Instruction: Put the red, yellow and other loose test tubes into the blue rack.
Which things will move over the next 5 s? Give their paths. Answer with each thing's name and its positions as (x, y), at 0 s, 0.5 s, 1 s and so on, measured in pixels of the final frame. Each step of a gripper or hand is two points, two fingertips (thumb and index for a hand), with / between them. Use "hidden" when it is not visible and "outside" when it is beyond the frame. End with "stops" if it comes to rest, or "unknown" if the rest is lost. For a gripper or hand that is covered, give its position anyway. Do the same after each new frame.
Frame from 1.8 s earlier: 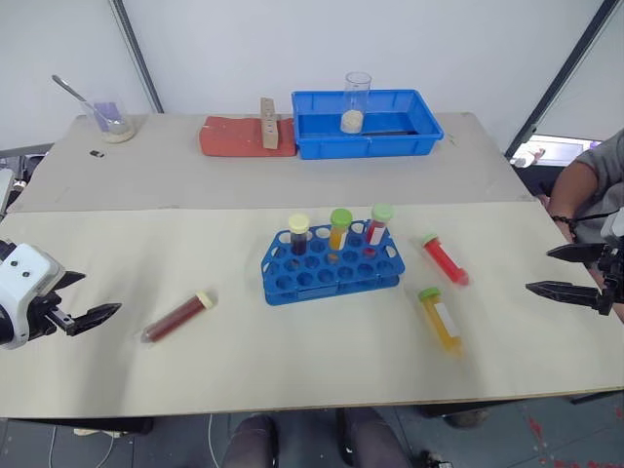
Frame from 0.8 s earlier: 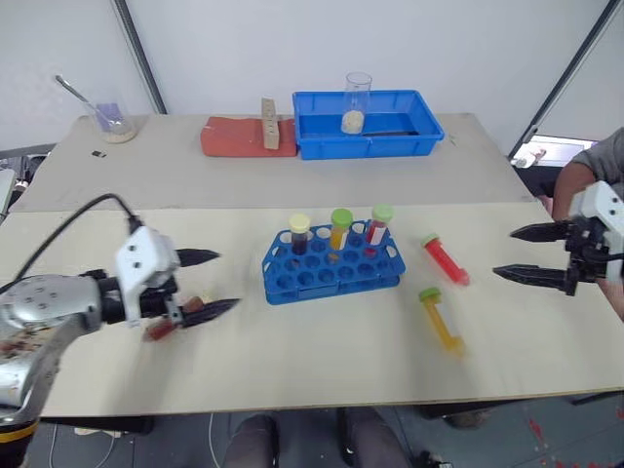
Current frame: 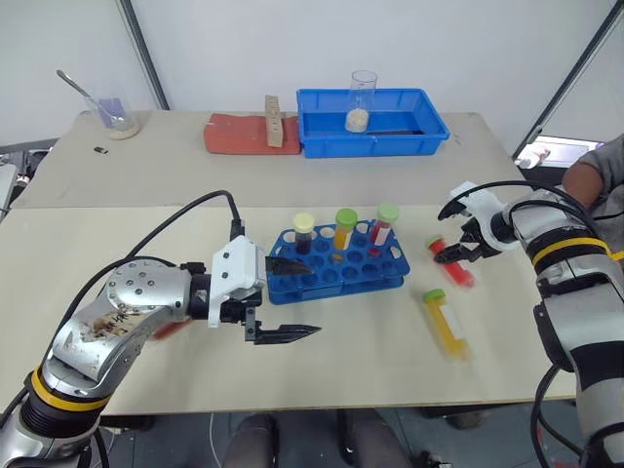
red test tube with green cap: (451, 261) (453, 254) (432, 244) (401, 239) (385, 238) (386, 240) (395, 246) (393, 253) (395, 258) stops
left gripper: (322, 329)/(314, 271) (322, 330)/(313, 273) (306, 319)/(293, 266) (304, 316)/(291, 263) (309, 315)/(297, 262) (313, 311)/(299, 260) (317, 306)/(300, 256) (313, 312)/(300, 261) (315, 341)/(306, 282) (322, 363)/(317, 299) (323, 358)/(315, 296)
right gripper: (433, 259)/(458, 241) (440, 254)/(454, 243) (417, 245)/(433, 232) (388, 238)/(406, 226) (372, 235)/(393, 225) (373, 239)/(395, 231) (383, 243)/(405, 240) (404, 275)/(437, 257) (426, 302)/(461, 284) (424, 312)/(454, 299) (427, 311)/(449, 301)
human hand: outside outside (583, 253)/(576, 259) (590, 253)/(583, 262) (594, 254)/(586, 262) (594, 253)/(583, 261) (593, 254)/(584, 262) (591, 251)/(581, 260) (594, 251)/(584, 260) (596, 250)/(587, 260) (598, 251)/(589, 261)

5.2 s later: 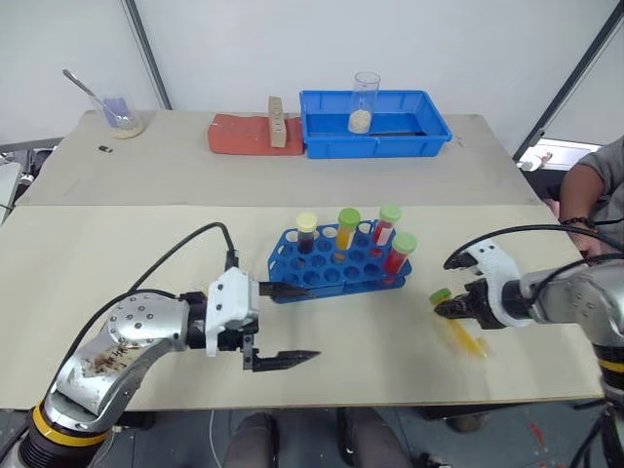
yellow test tube with green cap: (459, 323) (381, 260) (349, 246) (349, 244) (351, 252) (354, 262) (355, 262) (357, 263) stops
brown test tube with cream cap: hidden (180, 314) (180, 314) (180, 314) (180, 314) (181, 314) (182, 313) (191, 307) (217, 284) (243, 261) (287, 249)
left gripper: (321, 353)/(311, 292) (288, 312)/(272, 263) (301, 314)/(291, 261) (300, 316)/(289, 265) (299, 314)/(286, 264) (289, 312)/(273, 263) (238, 316)/(222, 273) (208, 316)/(194, 278) (235, 290)/(223, 259) (262, 264)/(252, 240) (304, 249)/(293, 230)
right gripper: (434, 310)/(452, 300) (362, 250)/(385, 233) (333, 227)/(362, 221) (336, 228)/(362, 223) (336, 235)/(361, 227) (340, 252)/(363, 237) (356, 294)/(371, 256) (367, 335)/(375, 278) (379, 340)/(386, 284) (391, 345)/(398, 289) (393, 340)/(405, 288)
human hand: (600, 252)/(590, 262) (594, 253)/(583, 261) (594, 253)/(583, 261) (595, 253)/(584, 261) (594, 253)/(584, 261) (594, 253)/(584, 262) (597, 254)/(586, 263) (602, 257)/(592, 266) (607, 258)/(597, 267) stops

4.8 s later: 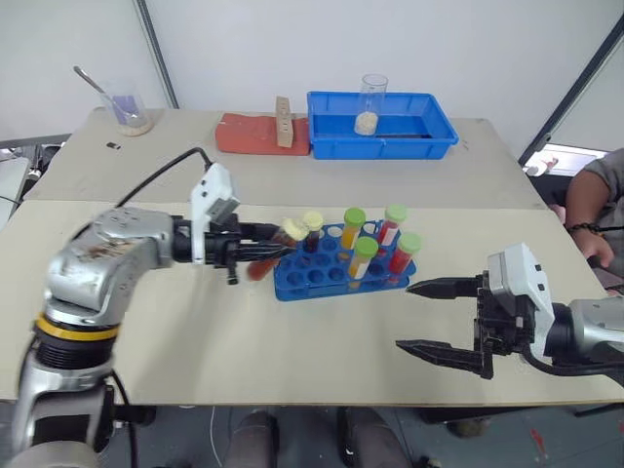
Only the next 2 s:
brown test tube with cream cap: (277, 250) (302, 249) (327, 248) (328, 251) (320, 260)
left gripper: (294, 250)/(285, 230) (318, 247)/(306, 230) (342, 245)/(327, 229) (343, 247)/(325, 234) (326, 274)/(302, 248)
right gripper: (395, 342)/(406, 289) (389, 337)/(405, 287) (383, 332)/(405, 285) (382, 321)/(405, 276) (387, 318)/(409, 273)
human hand: (611, 258)/(603, 267) (606, 258)/(598, 267) (601, 257)/(593, 267) (597, 260)/(590, 269) (594, 261)/(588, 269)

